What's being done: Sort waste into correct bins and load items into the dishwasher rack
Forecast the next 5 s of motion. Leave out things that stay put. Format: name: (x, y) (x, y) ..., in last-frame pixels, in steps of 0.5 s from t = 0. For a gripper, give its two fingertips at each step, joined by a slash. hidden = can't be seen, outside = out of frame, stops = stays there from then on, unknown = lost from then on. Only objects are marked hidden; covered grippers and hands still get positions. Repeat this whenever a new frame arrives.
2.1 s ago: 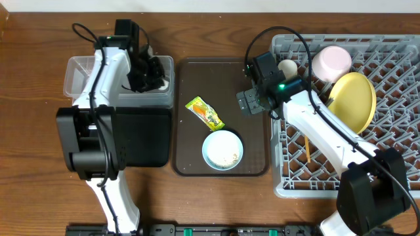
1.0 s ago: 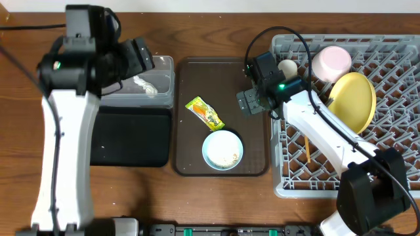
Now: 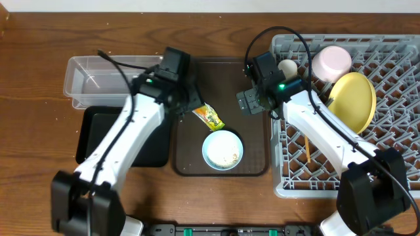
yellow snack wrapper: (205, 113) (205, 114) (207, 114) (208, 114) (188, 93) (152, 77) (128, 81) (123, 85) stops
robot's left gripper: (183, 108)/(200, 100) (194, 116)/(210, 110) (195, 121)/(211, 116) (203, 117)/(204, 117) (185, 90)/(185, 89) (132, 71)/(132, 71) (116, 84)/(126, 72) (146, 117)/(153, 113) (173, 156)/(183, 154) (194, 150)/(207, 150) (198, 152)/(211, 153)

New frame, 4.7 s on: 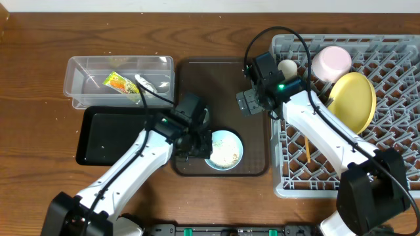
light blue bowl: (222, 150) (222, 150) (222, 150) (217, 149) (209, 146) (201, 143) stops
rice: (223, 151) (223, 151) (223, 151) (217, 150) (210, 148) (201, 144) stops
robot's left gripper: (198, 150)/(211, 151) (199, 152)/(211, 153) (198, 150)/(206, 150) (193, 147)/(201, 147) (179, 140)/(186, 141) (162, 125)/(172, 125) (185, 145)/(193, 145) (211, 142)/(219, 143) (214, 145)/(223, 147) stops

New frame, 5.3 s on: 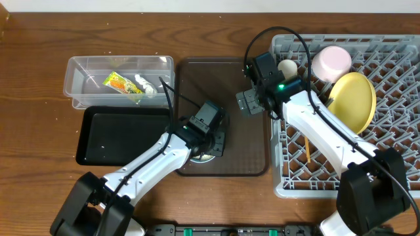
light blue bowl: (201, 143) (198, 143) (197, 145) (195, 147) (193, 149) (191, 149) (191, 149) (190, 149) (190, 148) (186, 144) (175, 140)
rice: (201, 144) (199, 144) (197, 146) (196, 148) (194, 150) (192, 151) (191, 150) (191, 150) (190, 150) hidden hidden
robot's left gripper: (211, 142)/(220, 144) (207, 140)/(217, 141) (207, 139)/(217, 141) (206, 139)/(215, 140) (206, 146)/(215, 148) (204, 152)/(213, 153) (206, 151)/(212, 152) (208, 151)/(210, 151) (208, 149)/(208, 149) (208, 146)/(209, 146) (193, 135)/(194, 135)

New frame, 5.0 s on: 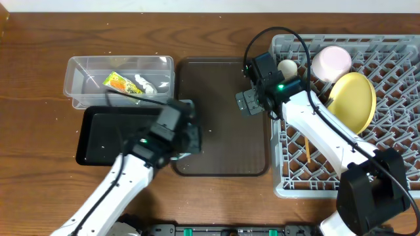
light blue bowl: (175, 140) (150, 133) (141, 131) (137, 128) (136, 124) (135, 119) (133, 119) (130, 117) (126, 111) stops
rice: hidden (148, 137) (138, 137) (132, 138) (130, 140) (127, 142) (128, 142) stops
robot's left gripper: (193, 135)/(194, 135) (160, 122)/(161, 121) (144, 119)/(145, 118) (145, 118)/(145, 118) (138, 114)/(138, 114) (129, 109)/(129, 109) (124, 108)/(123, 108) (123, 108)/(123, 107) (119, 103)/(119, 103) stops

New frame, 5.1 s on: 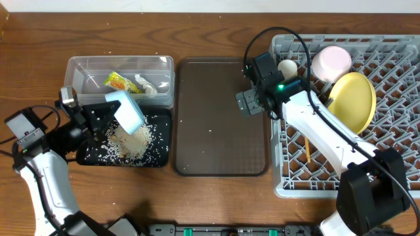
light blue bowl: (126, 111) (129, 112) (156, 122) (188, 138) (205, 145) (215, 146) (224, 147) stops
robot's left gripper: (119, 103)/(119, 103) (125, 104)/(125, 104) (151, 108)/(152, 108) (204, 141)/(205, 141) (221, 143)/(222, 143) (207, 134)/(220, 133) (157, 130)/(172, 123) (147, 141)/(164, 131) (141, 138)/(159, 128) (108, 142)/(131, 125) (106, 143)/(131, 124)
robot's right gripper: (243, 103)/(273, 92) (243, 103)/(273, 92) (243, 103)/(273, 92) (243, 103)/(273, 92) (243, 103)/(273, 92) (243, 103)/(273, 92) (243, 102)/(273, 92) (243, 103)/(273, 92) (243, 103)/(273, 92) (243, 103)/(273, 92) (221, 109)/(248, 99)

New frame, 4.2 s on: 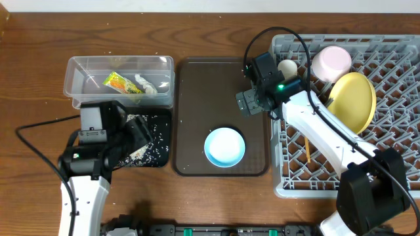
light blue bowl: (224, 147) (224, 147) (224, 147) (224, 148) (224, 148) (224, 149) (230, 135) (238, 113) (281, 102) (289, 104) (291, 106)
robot's left gripper: (129, 138)/(148, 127) (107, 143)/(131, 124) stops
robot's right gripper: (243, 103)/(273, 92) (241, 102)/(271, 91) (208, 113)/(230, 104) (181, 167)/(196, 154) (200, 168)/(208, 161) (207, 169)/(214, 162) (211, 164)/(211, 164) (221, 121)/(221, 121) (295, 101)/(295, 101) (295, 106)/(295, 106) (293, 110)/(293, 110)

